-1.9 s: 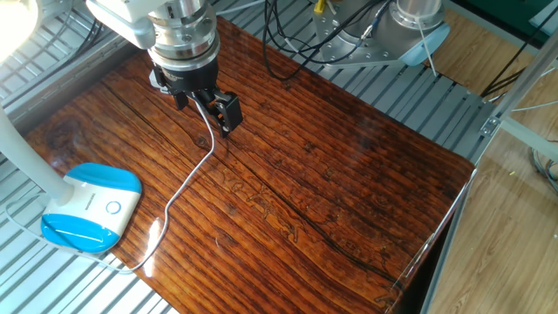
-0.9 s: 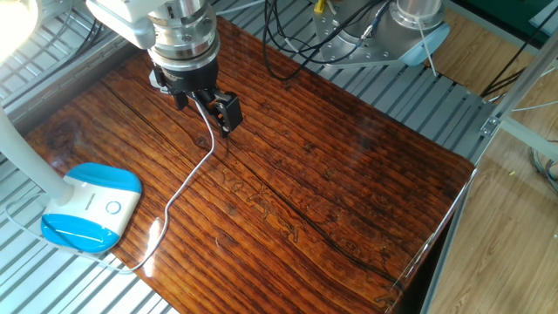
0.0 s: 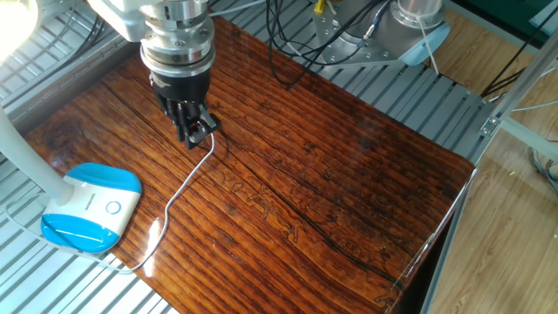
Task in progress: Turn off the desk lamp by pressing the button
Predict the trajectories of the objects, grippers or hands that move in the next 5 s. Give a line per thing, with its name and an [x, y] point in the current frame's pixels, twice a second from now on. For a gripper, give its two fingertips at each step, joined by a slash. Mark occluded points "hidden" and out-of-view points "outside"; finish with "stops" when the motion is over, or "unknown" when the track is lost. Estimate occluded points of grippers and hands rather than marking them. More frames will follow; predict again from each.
gripper: [189, 140]/[188, 139] [177, 143]/[176, 143] [170, 150]/[170, 150] [169, 155]/[169, 155] [169, 154]/[168, 153] [170, 153]/[170, 152] [165, 154]/[165, 154] [169, 153]/[169, 153] [174, 158]/[173, 157] [165, 159]/[164, 159] [149, 164]/[149, 163]

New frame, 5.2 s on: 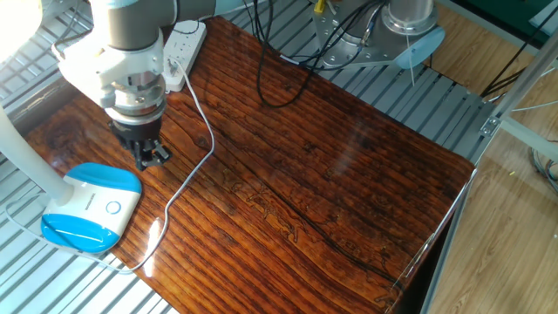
gripper: [145, 167]/[145, 166] [138, 178]/[137, 177] [132, 188]/[132, 187] [133, 190]/[133, 189] [138, 195]/[137, 194] [137, 201]/[137, 201] [134, 197]/[133, 197] [126, 197]/[126, 196] [119, 198]/[118, 198] [113, 203]/[112, 202] [111, 208]/[110, 208]

